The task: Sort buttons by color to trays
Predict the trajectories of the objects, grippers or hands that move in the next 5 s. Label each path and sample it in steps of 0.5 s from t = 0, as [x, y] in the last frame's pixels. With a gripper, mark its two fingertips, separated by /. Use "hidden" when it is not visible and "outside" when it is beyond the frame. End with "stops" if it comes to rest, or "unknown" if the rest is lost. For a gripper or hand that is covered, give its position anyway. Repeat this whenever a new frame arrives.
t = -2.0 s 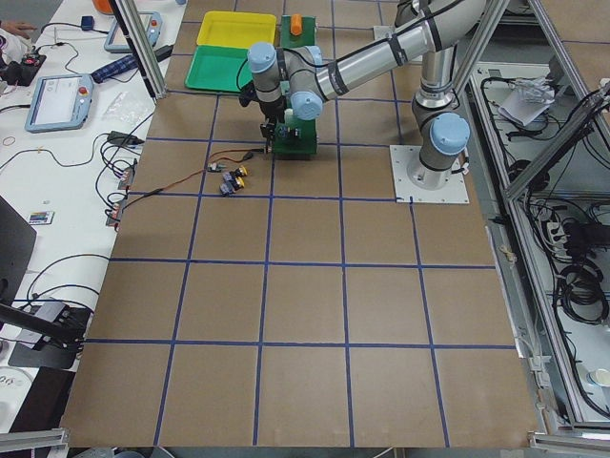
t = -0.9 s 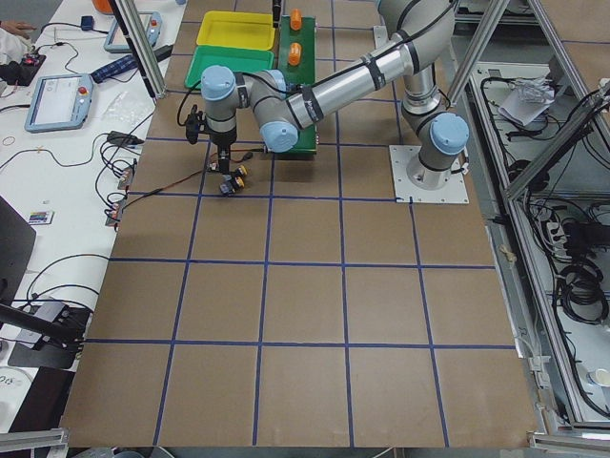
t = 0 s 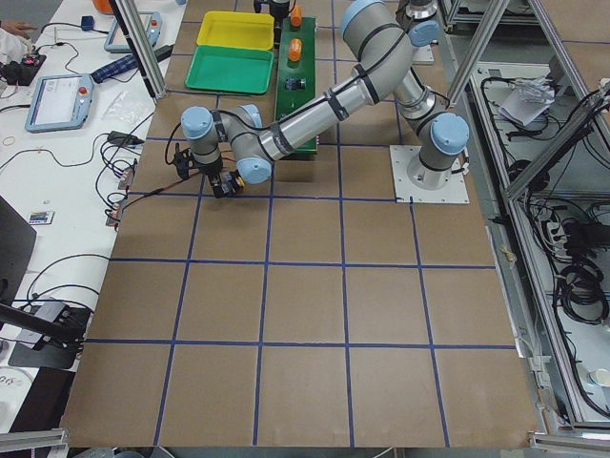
yellow push button: [232, 186] [231, 186] [231, 186] [236, 174] [246, 159] [265, 142] [276, 141] [288, 139] [289, 136] [289, 132] [289, 129]
green push button: [295, 84] [295, 81] [295, 78] [295, 75] [295, 73] [295, 71] hidden hidden hidden hidden hidden
orange cylinder: [295, 50] [295, 47] [295, 45] [295, 43] [296, 40] [296, 38] [296, 36] [296, 34] [296, 31] stops
robot's left gripper: [220, 196]/[215, 175] [227, 201]/[220, 181] [228, 199]/[223, 186] [229, 187]/[228, 177] [239, 165]/[241, 155] [256, 146]/[260, 137] [275, 145]/[278, 136] [279, 146]/[282, 137] [279, 140]/[282, 131] [280, 135]/[285, 120] [268, 137]/[276, 117]
robot's right gripper: [276, 49]/[278, 36] [279, 51]/[282, 38] [283, 43]/[285, 31] [286, 44]/[288, 31] [288, 47]/[290, 34] [289, 47]/[292, 34] [289, 46]/[292, 33] [289, 46]/[292, 33] [288, 44]/[290, 31] [288, 45]/[290, 32] [291, 50]/[293, 37]

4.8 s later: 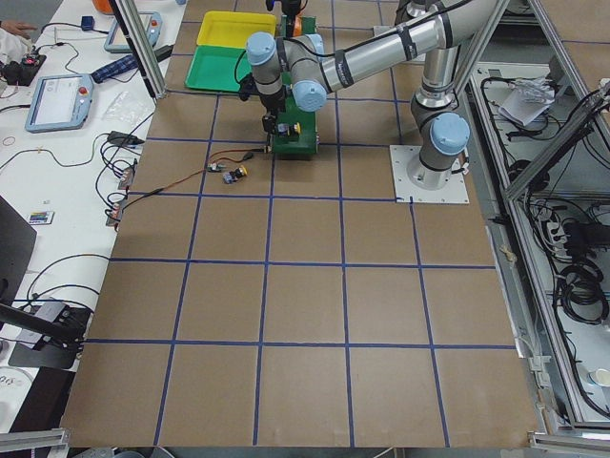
yellow push button: [289, 129] hidden hidden hidden hidden hidden [290, 107] [290, 105] [290, 102] hidden hidden
yellow push button: [234, 175] [234, 175] [234, 175] [234, 175] [234, 174] [234, 174] [234, 174] [234, 172] [235, 168] [260, 149] [275, 138]
green push button: hidden hidden hidden [274, 44] [264, 50] [251, 57] [239, 64] stops
green push button: hidden hidden hidden [291, 80] [291, 78] [291, 75] [292, 72] [292, 69] [292, 67] hidden hidden
orange cylinder: [296, 27] hidden hidden [296, 17] [296, 16] [296, 14] [296, 12] [297, 10] [297, 8] hidden hidden
robot's left gripper: [274, 134]/[282, 113] [251, 150]/[258, 129] [233, 167]/[240, 147] [226, 177]/[232, 156] [226, 182]/[227, 161] [229, 187]/[226, 166] [235, 190]/[230, 170] [233, 187]/[230, 176] [231, 180]/[230, 169] [251, 158]/[251, 147] [274, 143]/[276, 133]
robot's right gripper: [289, 47]/[291, 34] [293, 57]/[295, 43] [295, 59]/[296, 50] [278, 51]/[279, 46] [243, 51]/[245, 45] [242, 44]/[245, 30] [268, 28]/[270, 14] [293, 39]/[295, 25] [298, 46]/[300, 33] [298, 55]/[301, 43] [298, 62]/[300, 49]

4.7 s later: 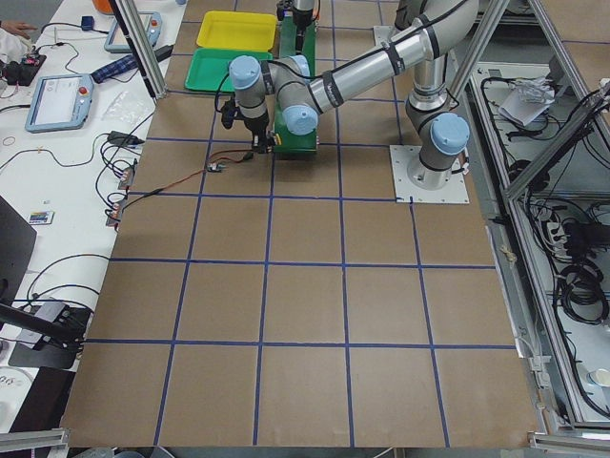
yellow push button: hidden hidden hidden hidden hidden [292, 83] [291, 80] [291, 77] [291, 74] [291, 72] [291, 69]
yellow push button: [270, 141] [278, 135] [287, 130] [290, 133] [291, 132] [291, 129] [291, 126] [291, 123] [291, 120] [291, 117] [291, 113]
green push button: hidden hidden hidden [259, 46] [250, 60] [241, 74] stops
robot's left gripper: [265, 152]/[266, 141] [275, 139]/[278, 130] [279, 138]/[284, 129] [283, 141]/[288, 132] [276, 139]/[285, 122] [279, 123]/[288, 104] [302, 99]/[308, 80] [307, 83]/[310, 63] [301, 90]/[303, 72] [305, 92]/[306, 74] [306, 90]/[304, 72]
robot's right gripper: [298, 58]/[300, 46] [296, 64]/[299, 52] [291, 63]/[292, 58] [266, 54]/[267, 50] [242, 60]/[244, 54] [249, 40]/[252, 27] [279, 30]/[279, 17] [286, 41]/[287, 28] stops

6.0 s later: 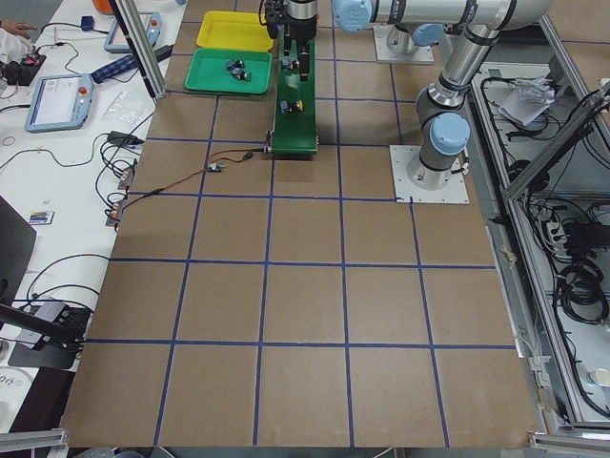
yellow push button: [291, 64] [290, 61] [290, 58] [281, 53] [263, 46] [247, 40] stops
yellow push button: [292, 107] [292, 104] [292, 100] [292, 97] [292, 94] [292, 91] [292, 88] [292, 85] [293, 82] [293, 79] [293, 76]
robot's right gripper: [286, 56]/[287, 42] [289, 62]/[290, 48] [290, 66]/[291, 53] [280, 57]/[280, 50] [251, 31]/[252, 26] [245, 27]/[247, 18] [259, 9]/outside [280, 22]/[280, 9] [288, 39]/[288, 26] stops

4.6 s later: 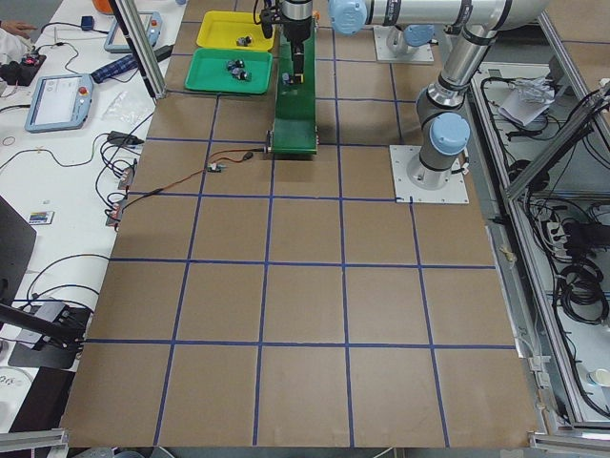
yellow push button: [293, 78] [293, 75] [293, 73] [293, 70] [293, 67] [293, 65] [293, 62] [293, 59] [293, 55] [293, 53] [293, 51]

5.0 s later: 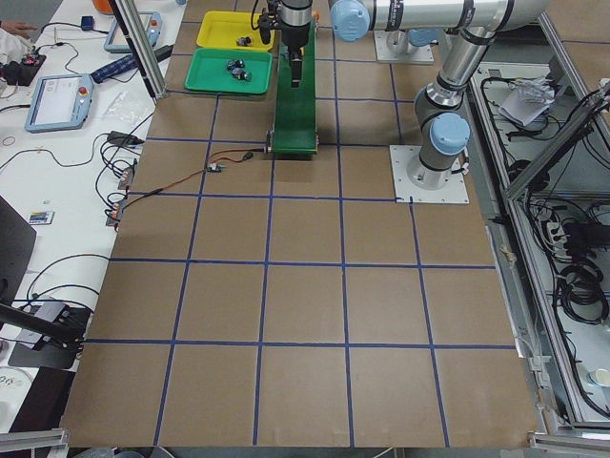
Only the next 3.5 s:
yellow push button: [293, 51] hidden hidden hidden hidden hidden [260, 43] [260, 43]
robot's right gripper: [292, 50]/[291, 37] [288, 57]/[287, 44] [285, 54]/[285, 48] [266, 37]/[266, 30] [247, 26]/[247, 19] [249, 23]/[249, 9] [258, 7]/outside outside

